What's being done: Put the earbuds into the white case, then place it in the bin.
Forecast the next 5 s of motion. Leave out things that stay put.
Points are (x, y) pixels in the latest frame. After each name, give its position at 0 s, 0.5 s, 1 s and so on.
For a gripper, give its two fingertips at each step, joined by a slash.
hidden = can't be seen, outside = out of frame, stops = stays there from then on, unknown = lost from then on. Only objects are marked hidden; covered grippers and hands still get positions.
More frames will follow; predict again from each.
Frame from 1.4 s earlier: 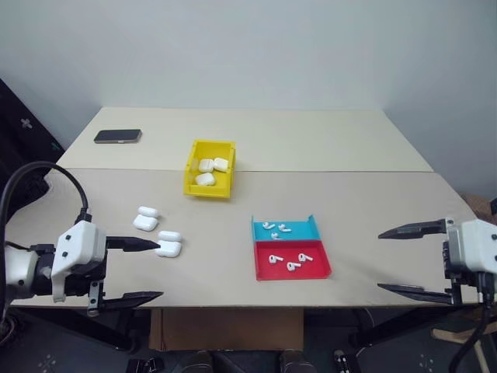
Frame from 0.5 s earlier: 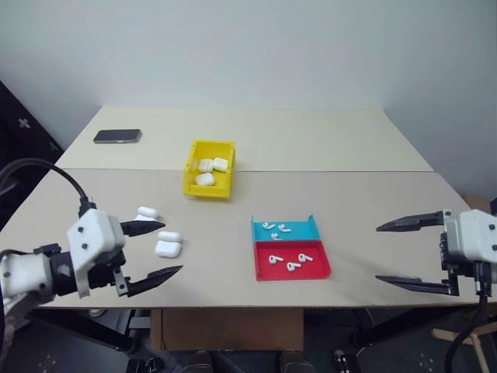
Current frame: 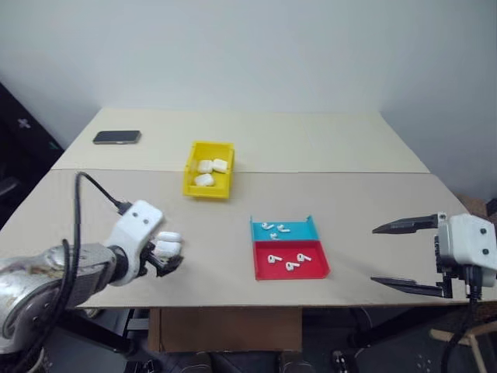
white earbud case: (169, 244) (172, 243) (175, 242) (176, 242) (176, 242) (176, 242) (176, 242) (176, 242) (190, 214) (214, 226) (218, 251)
white earbud: (303, 257) (306, 258) (309, 259) stops
black smartphone: (117, 136) (121, 135) (126, 134) (127, 134) (127, 134) (127, 134) (127, 134) (127, 134) (124, 134) (126, 131) (122, 132)
left gripper: (155, 239)/(183, 257) (160, 240)/(185, 252) (165, 241)/(187, 246) (167, 242)/(189, 245) (167, 244)/(191, 248) (167, 244)/(192, 249) (167, 244)/(191, 249) (166, 245)/(190, 249) (179, 217)/(203, 227) (205, 222)/(229, 241) (210, 241)/(233, 269)
right gripper: (372, 232)/(370, 278) (369, 237)/(367, 284) (366, 243)/(364, 289) (365, 246)/(361, 292) (364, 249)/(360, 295) (364, 250)/(359, 296) (364, 251)/(358, 297) (363, 252)/(358, 297) (362, 231)/(356, 277) (333, 236)/(333, 284) (321, 243)/(322, 280)

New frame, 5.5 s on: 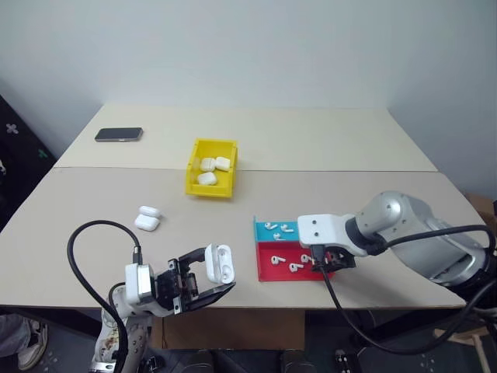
white earbud case: (220, 263) (221, 264) (221, 264) (222, 263) (223, 264) (224, 264) (229, 230) (236, 217) (244, 212) (251, 207) (251, 208)
white earbud: (307, 259) (305, 259) (305, 259) hidden hidden hidden (305, 167) (289, 174) (269, 182) (252, 191) (252, 195)
left gripper: (212, 251)/(235, 283) (213, 252)/(236, 284) (213, 252)/(236, 283) (214, 252)/(237, 282) (216, 253)/(238, 283) (216, 253)/(238, 283) (220, 221)/(246, 250) (227, 209)/(253, 238) (236, 205)/(260, 234) (243, 201)/(265, 230) (243, 202)/(265, 231)
right gripper: (312, 250)/(312, 269) (304, 253)/(306, 266) (303, 254)/(305, 265) (303, 255)/(305, 264) (303, 256)/(305, 263) (304, 256)/(305, 263) (304, 180)/(300, 191) (288, 167)/(282, 179) (268, 174)/(262, 188) (251, 182)/(247, 197) (251, 186)/(247, 201)

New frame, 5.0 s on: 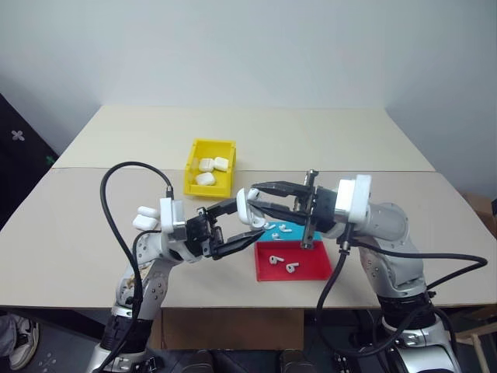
white earbud case: (251, 208) (252, 211) (220, 255) (217, 266) (220, 268) (221, 266) (221, 265) (223, 263) (231, 236) (254, 212) (260, 214)
white earbud: (252, 195) (254, 204) (224, 246) (220, 257) (222, 258) (224, 257) (224, 256) (225, 254) (234, 227) (256, 204) (263, 206)
white earbud: (284, 228) (284, 228) (283, 228) (284, 228) (283, 228) (283, 228) (283, 228) hidden (292, 166) (308, 175) (278, 205)
left gripper: (243, 202)/(265, 231) (244, 206)/(265, 234) (214, 243)/(231, 275) (211, 254)/(227, 285) (214, 255)/(231, 286) (216, 254)/(232, 285) (216, 253)/(232, 284) (216, 252)/(233, 282) (224, 228)/(244, 255) (246, 206)/(267, 233) (253, 208)/(273, 236)
right gripper: (251, 186)/(247, 201) (253, 187)/(250, 212) (282, 191)/(280, 209) (284, 214)/(283, 224) (281, 222)/(282, 231) (281, 224)/(283, 232) (281, 225)/(283, 232) (282, 224)/(284, 231) (292, 162)/(287, 171) (308, 170)/(300, 182) (277, 199)/(271, 211)

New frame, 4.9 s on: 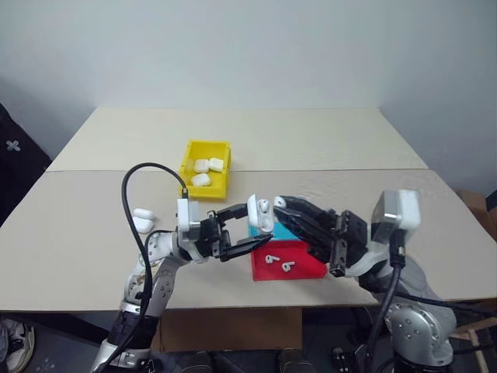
white earbud case: (260, 214) (260, 216) (260, 218) (262, 218) (265, 217) (268, 216) (268, 217) (264, 206) (234, 158) (208, 157) (205, 173)
white earbud: (280, 202) (270, 216) (267, 224) (267, 226) hidden hidden hidden hidden hidden hidden hidden
left gripper: (253, 207)/(273, 235) (253, 210)/(272, 239) (254, 212)/(271, 241) (255, 211)/(273, 240) (257, 209)/(277, 236) (259, 206)/(280, 232) (260, 207)/(278, 234) (256, 197)/(272, 223) (224, 156)/(241, 170) (197, 155)/(219, 159) (193, 161)/(225, 161)
right gripper: (279, 197)/(273, 208) (270, 210)/(264, 222) (267, 216)/(260, 233) (263, 213)/(256, 232) (253, 208)/(249, 220) (243, 204)/(242, 208) (252, 209)/(251, 213) (282, 178)/(282, 182) (299, 171)/(298, 175) (298, 189)/(298, 192) (303, 202)/(303, 205)

